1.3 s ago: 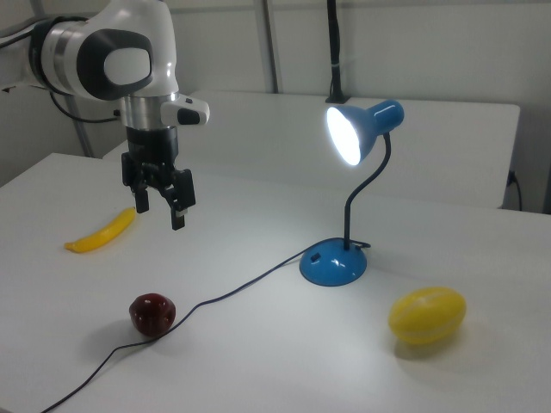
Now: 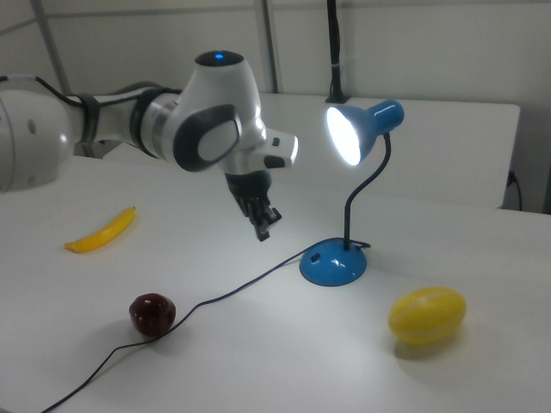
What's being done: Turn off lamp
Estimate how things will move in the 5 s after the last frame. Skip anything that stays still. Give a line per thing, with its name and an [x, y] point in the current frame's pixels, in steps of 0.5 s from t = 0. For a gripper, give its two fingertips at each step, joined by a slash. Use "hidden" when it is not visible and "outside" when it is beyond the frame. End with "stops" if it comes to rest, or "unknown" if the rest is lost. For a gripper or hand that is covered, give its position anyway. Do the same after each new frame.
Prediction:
gripper: [264, 240]/[264, 240] [319, 257]/[319, 257] [323, 256]/[323, 255] [321, 253]/[321, 253] [317, 258]/[316, 258] [316, 259]/[316, 259] [311, 264]/[311, 264] [305, 271]/[305, 271] [294, 263]/[292, 261] [240, 248]/[221, 236] [196, 226]/[161, 214]

